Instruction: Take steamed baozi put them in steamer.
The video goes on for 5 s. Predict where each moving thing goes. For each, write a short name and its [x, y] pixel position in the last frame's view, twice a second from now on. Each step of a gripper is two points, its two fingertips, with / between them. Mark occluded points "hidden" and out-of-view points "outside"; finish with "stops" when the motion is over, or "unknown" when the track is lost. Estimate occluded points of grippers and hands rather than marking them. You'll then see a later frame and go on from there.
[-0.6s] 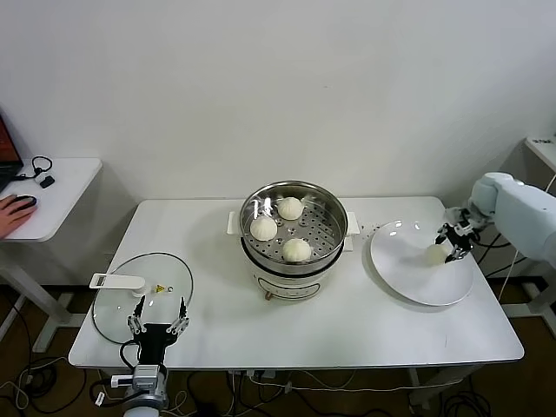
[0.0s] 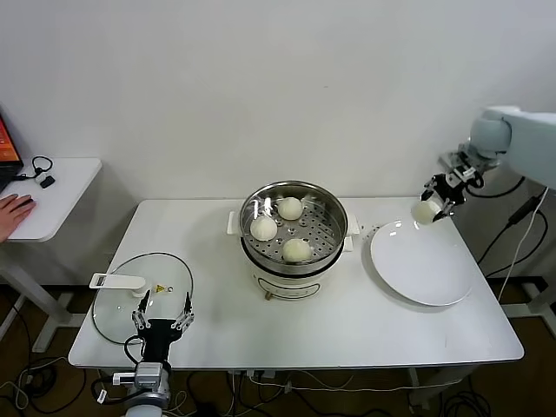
white baozi: [424, 212] [386, 208] [347, 204] [325, 211] [316, 222] stops
robot's right gripper: [423, 203]/[434, 222] [392, 173]/[403, 193] [346, 177]/[353, 198] [321, 202]/[327, 221] [316, 211]/[321, 229] [315, 203]/[323, 229] [324, 187]/[330, 215] [332, 148]/[326, 179] [353, 126]/[329, 153] [394, 125]/[359, 144] [440, 157]/[399, 167]

